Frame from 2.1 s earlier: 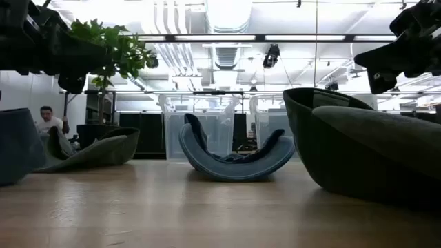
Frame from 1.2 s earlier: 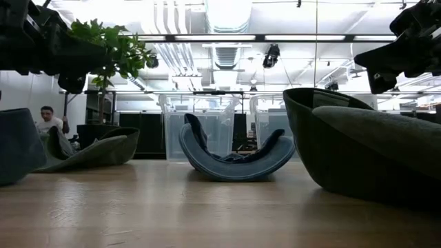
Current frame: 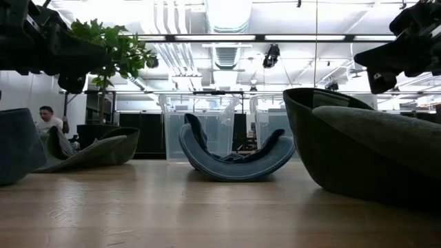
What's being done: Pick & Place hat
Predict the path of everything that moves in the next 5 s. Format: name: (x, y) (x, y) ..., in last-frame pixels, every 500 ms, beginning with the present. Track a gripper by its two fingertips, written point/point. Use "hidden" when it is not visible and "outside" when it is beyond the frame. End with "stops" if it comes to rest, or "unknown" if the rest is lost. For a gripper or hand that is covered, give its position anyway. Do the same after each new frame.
blue denim cap: hidden hidden hidden hidden hidden hidden hidden hidden hidden (427, 110) (396, 87)
robot's left gripper: (108, 66)/(104, 60) (108, 66)/(104, 60) (109, 62)/(105, 56) (109, 60)/(105, 53) stops
robot's right gripper: (355, 59)/(355, 59) outside outside outside outside outside outside outside outside outside outside

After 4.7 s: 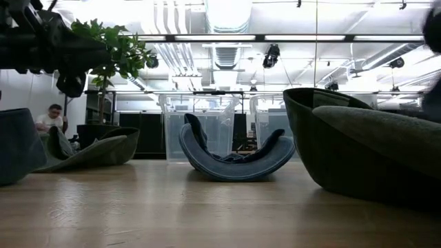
blue denim cap: (427, 110) (376, 72) (324, 33) (279, 11) (250, 13) (243, 14) (242, 14) (240, 14) (231, 12) (223, 11) (220, 9)
robot's left gripper: (108, 60)/(105, 52) (109, 59)/(106, 48) (113, 37)/(110, 26) (140, 24)/(138, 13) (171, 24)/(171, 15) (198, 10)/(201, 2) (197, 12)/(200, 5) (192, 16)/(195, 10) (193, 16)/(197, 10) (195, 15)/(199, 9) (195, 15)/(195, 15)
robot's right gripper: outside outside outside (295, 12)/(296, 12) (274, 13)/(274, 14) (269, 14)/(269, 14) (269, 13)/(270, 13) (267, 13)/(268, 13) (261, 9)/(261, 9) (253, 8)/(253, 9) (251, 9)/(251, 10)

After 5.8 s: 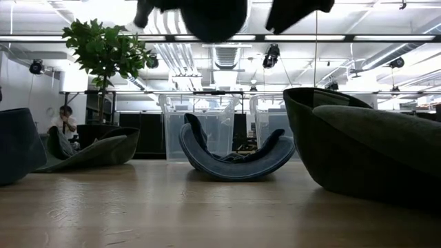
blue denim cap: (214, 6) hidden hidden (202, 17) (201, 42) (201, 73) (201, 98) (201, 102) (201, 105) (196, 116) (196, 121)
robot's left gripper: (194, 4)/(194, 4) outside outside (183, 17)/(183, 17) (182, 64)/(182, 64) (175, 76)/(176, 75) (178, 89)/(179, 88) (178, 93)/(180, 92) (178, 92)/(179, 92) (175, 94)/(182, 92) (173, 87)/(181, 84)
robot's right gripper: (274, 29)/(280, 33) (306, 53)/(308, 52) (318, 76)/(321, 73) (314, 68)/(318, 66) (312, 67)/(316, 65) stops

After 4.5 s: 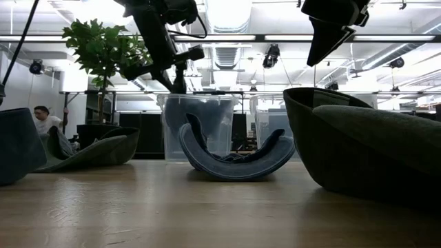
blue denim cap: (196, 116) (196, 121) (195, 136) (195, 143) stops
blue denim cap: (236, 154) (236, 154) (236, 154) (236, 154) (236, 154) (236, 154) (236, 154) (236, 154) (236, 148) (238, 52) (254, 9)
robot's left gripper: (175, 94)/(182, 92) (173, 87)/(181, 84) (174, 71)/(183, 68) (184, 22)/(189, 10) (155, 37)/(160, 26) (150, 29)/(154, 17) (150, 28)/(154, 16) (150, 29)/(154, 16) (151, 28)/(155, 15) (151, 27)/(155, 15) (161, 12)/outside
robot's right gripper: (310, 64)/(314, 62) (311, 64)/(315, 63) (312, 65)/(316, 64) (317, 68)/(319, 70) (305, 78)/(312, 84) (279, 116)/(289, 124) (280, 127)/(290, 134) (274, 139)/(283, 146) (276, 145)/(277, 146) (274, 42)/(274, 43) outside

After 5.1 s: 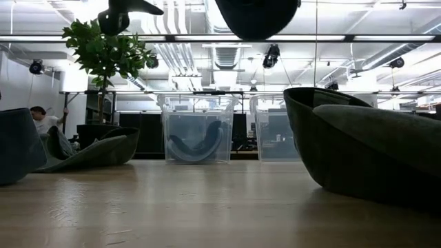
blue denim cap: (256, 4) (249, 11) (240, 6) (239, 6) (239, 6) (235, 6) (223, 6) (213, 6) (205, 6) (198, 0) hidden
robot's left gripper: (161, 13)/outside (182, 13)/outside (190, 10)/outside (191, 14)/(195, 2) (192, 11)/outside (192, 7)/outside (189, 13)/(193, 3) (187, 16)/(191, 8) (187, 16)/(187, 16) outside outside
robot's right gripper: outside outside outside outside outside outside outside outside outside (291, 33)/(295, 35) (319, 48)/(320, 49)

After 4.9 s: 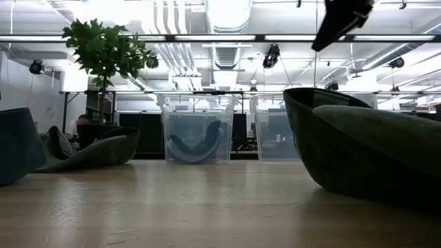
blue denim cap: hidden hidden hidden hidden hidden (232, 0) (232, 0) (224, 13) (212, 35) (205, 69) (203, 94)
robot's left gripper: outside outside outside outside outside outside outside outside (185, 2)/(186, 2) (185, 68)/(185, 68) (182, 90)/(182, 90)
robot's right gripper: (314, 49)/(316, 50) (339, 31)/(338, 36) (349, 39)/(348, 44) stops

